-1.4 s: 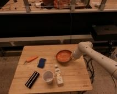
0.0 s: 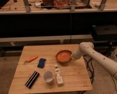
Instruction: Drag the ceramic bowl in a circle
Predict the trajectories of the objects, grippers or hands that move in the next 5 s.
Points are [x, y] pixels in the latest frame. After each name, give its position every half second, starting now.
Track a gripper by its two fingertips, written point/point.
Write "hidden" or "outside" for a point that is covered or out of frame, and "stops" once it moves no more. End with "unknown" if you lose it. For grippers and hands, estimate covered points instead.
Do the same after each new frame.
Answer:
orange ceramic bowl: [64, 56] [64, 56] [65, 54] [68, 57] [71, 59] [74, 62] [66, 65] [59, 62] [60, 56] [66, 53] [75, 55]
white plastic bottle: [59, 76] [59, 76] [59, 76] [59, 76] [59, 76] [59, 76] [58, 76] [57, 78] stops
robot's right gripper: [71, 59]/[70, 59] [70, 59]/[70, 59] [71, 58]/[71, 57] [76, 57]/[75, 57] [80, 63]/[80, 62] [80, 67]/[79, 66] [72, 69]/[71, 69] [66, 64]/[65, 63] [65, 57]/[65, 56] [72, 55]/[72, 55] [80, 59]/[80, 59]

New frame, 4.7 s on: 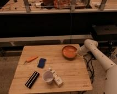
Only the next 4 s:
orange ceramic bowl: [70, 52] [75, 57] [70, 62] [60, 64] [57, 59] [61, 54] [66, 56] [69, 60] [65, 63]
robot's right gripper: [76, 56]/[75, 56] [82, 62]/[82, 61] [77, 66]/[77, 66] [67, 67]/[66, 66] [63, 59]/[63, 59] [67, 56]/[66, 55] [74, 58]/[74, 58] [76, 65]/[76, 64] [71, 67]/[70, 67]

